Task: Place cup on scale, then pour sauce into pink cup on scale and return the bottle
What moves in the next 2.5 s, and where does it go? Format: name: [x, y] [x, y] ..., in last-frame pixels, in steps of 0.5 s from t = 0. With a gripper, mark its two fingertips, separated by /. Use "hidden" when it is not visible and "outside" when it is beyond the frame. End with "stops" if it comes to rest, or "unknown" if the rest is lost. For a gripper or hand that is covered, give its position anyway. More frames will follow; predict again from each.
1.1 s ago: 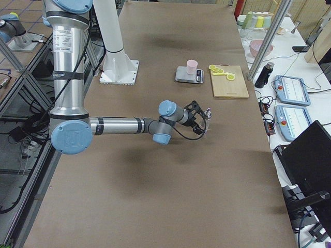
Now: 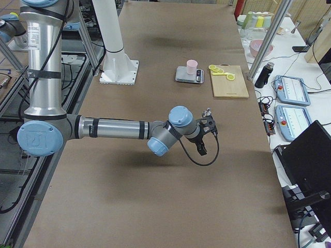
robot's right gripper: [199, 136]/[205, 151] [211, 135]/[216, 151] [211, 139]/[214, 157] [208, 144]/[210, 163] [208, 147]/[209, 166] [207, 149]/[208, 168]

